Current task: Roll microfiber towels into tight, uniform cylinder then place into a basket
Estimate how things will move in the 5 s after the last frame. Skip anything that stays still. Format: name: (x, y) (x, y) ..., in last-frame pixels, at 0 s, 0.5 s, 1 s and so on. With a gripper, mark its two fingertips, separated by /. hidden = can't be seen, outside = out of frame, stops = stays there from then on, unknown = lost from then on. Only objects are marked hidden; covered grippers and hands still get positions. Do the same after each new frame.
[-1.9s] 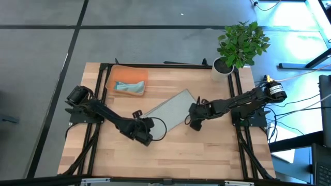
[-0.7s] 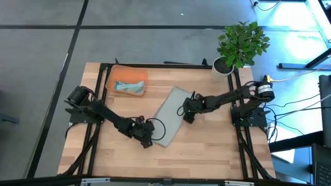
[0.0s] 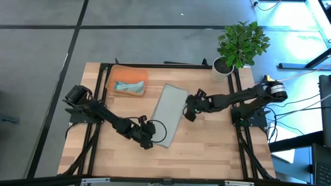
gray microfiber towel: (169, 115) (169, 115) (168, 114) (166, 114) (165, 114) (164, 114) (164, 114) (164, 114) (164, 114) (163, 115) (164, 121)
robot's left gripper: (155, 131)/(156, 133) (153, 126)/(154, 128) (148, 128)/(148, 130) (150, 134)/(150, 135) (151, 134)/(151, 136) (152, 136)/(152, 138) stops
robot's right gripper: (186, 106)/(190, 100) (181, 124)/(182, 117) (177, 124)/(178, 118) (176, 120)/(178, 114) (173, 119)/(174, 112) (180, 139)/(177, 132) (179, 141)/(176, 134) (178, 141)/(175, 134) (175, 141)/(173, 134) (173, 139)/(173, 138) (171, 147)/(171, 147)

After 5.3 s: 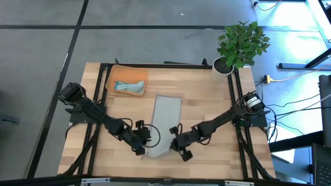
gray microfiber towel: (164, 127) (165, 120) (166, 115) (166, 111) (167, 108) (167, 107) (167, 106) (168, 106) (169, 109) (168, 121) (167, 134)
robot's left gripper: (151, 138)/(151, 140) (151, 139)/(151, 141) (151, 139)/(151, 141) (151, 139)/(151, 141) (152, 135)/(152, 137) (153, 129)/(154, 131) (153, 129)/(154, 131) (156, 118)/(157, 120) (156, 115)/(157, 117) (153, 133)/(153, 135) (152, 136)/(152, 138)
robot's right gripper: (170, 149)/(170, 149) (169, 129)/(169, 129) (172, 111)/(172, 111) (173, 100)/(173, 100) (173, 98)/(173, 98) (173, 98)/(173, 98) (173, 99)/(175, 95) (177, 113)/(178, 108) (179, 120)/(180, 115) (179, 138)/(178, 133) (179, 143)/(177, 138)

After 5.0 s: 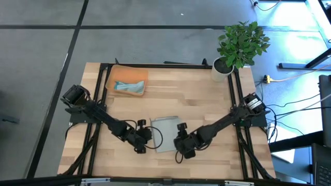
gray microfiber towel: (167, 134) (164, 131) (161, 128) (160, 127) (160, 127) (160, 127) (160, 127) (160, 127) (160, 127) (159, 128) (158, 131)
robot's left gripper: (152, 136)/(152, 138) (151, 138)/(151, 141) (150, 141)/(149, 144) (151, 143)/(151, 145) (155, 143)/(154, 147) (152, 141)/(152, 145) (152, 142)/(152, 146) (153, 142)/(153, 146) (152, 142)/(152, 143) (151, 144)/(151, 144) (149, 149)/(149, 149)
robot's right gripper: (179, 143)/(177, 138) (179, 145)/(178, 140) (172, 137)/(171, 132) (172, 139)/(170, 134) (172, 139)/(170, 134) (172, 139)/(171, 134) (172, 139)/(171, 134) (173, 139)/(172, 134) (175, 145)/(174, 140) (175, 139)/(174, 134) (174, 143)/(174, 142)

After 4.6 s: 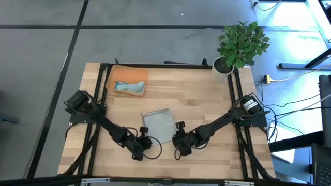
gray microfiber towel: (159, 128) (158, 132) (158, 136) (156, 130) (154, 129) (155, 134) (155, 130) (155, 128) stops
robot's left gripper: (151, 145)/(151, 145) (149, 149)/(149, 149) (147, 153)/(147, 153) (146, 145)/(146, 145) (145, 146)/(145, 146) (143, 149)/(143, 149) (143, 140)/(143, 140) (143, 135)/(143, 135) (144, 132)/(144, 134) (143, 128)/(144, 131) (144, 129)/(145, 132)
robot's right gripper: (175, 139)/(174, 135) (174, 144)/(174, 143) (175, 148)/(175, 147) (171, 141)/(171, 140) (171, 137)/(171, 137) (170, 141)/(170, 141) (168, 132)/(168, 132) (168, 132)/(168, 130) (167, 131)/(167, 127) (166, 130)/(166, 126) (167, 138)/(166, 134)

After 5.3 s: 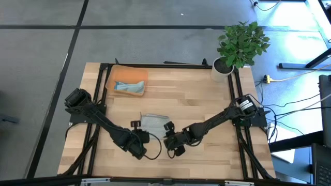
gray microfiber towel: (155, 127) (154, 126) (154, 123) (154, 123) (154, 122) (154, 129) (155, 139) (155, 141) (156, 144) stops
robot's left gripper: (144, 134)/(144, 137) (143, 136)/(143, 139) (144, 137)/(145, 140) (143, 134)/(143, 136) (141, 131)/(142, 133) (141, 140)/(141, 141) (141, 150)/(141, 150) (141, 148)/(141, 148) (139, 159)/(139, 159) (139, 154)/(139, 154) (137, 161)/(137, 161)
robot's right gripper: (166, 142)/(164, 138) (167, 138)/(166, 134) (167, 132)/(167, 131) (167, 132)/(167, 132) (167, 132)/(167, 132) (168, 139)/(167, 138) (170, 146)/(170, 146) (168, 145)/(168, 144) (171, 151)/(171, 151) (166, 143)/(166, 143) (168, 149)/(168, 149)

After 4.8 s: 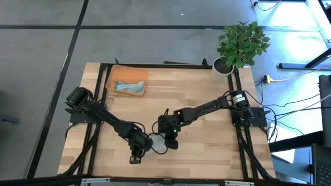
gray microfiber towel: (156, 143) (153, 148) (152, 150) (153, 149) (154, 149) (156, 147) (157, 145) (158, 143) (157, 141) (157, 139) (157, 138)
robot's left gripper: (138, 156)/(138, 156) (137, 165)/(137, 165) (137, 164)/(137, 164) (138, 162)/(138, 162) (137, 153)/(137, 153) (139, 145)/(139, 145) (142, 139)/(142, 139) (142, 137)/(142, 137) (142, 138)/(142, 138) stops
robot's right gripper: (166, 143)/(166, 143) (166, 148)/(166, 147) (162, 140)/(162, 140) (168, 149)/(168, 149) (169, 152)/(169, 151) (169, 152)/(169, 151) (169, 152)/(169, 151) (168, 148)/(168, 148) (167, 146)/(167, 146) (165, 139)/(165, 138) (167, 134)/(167, 133)

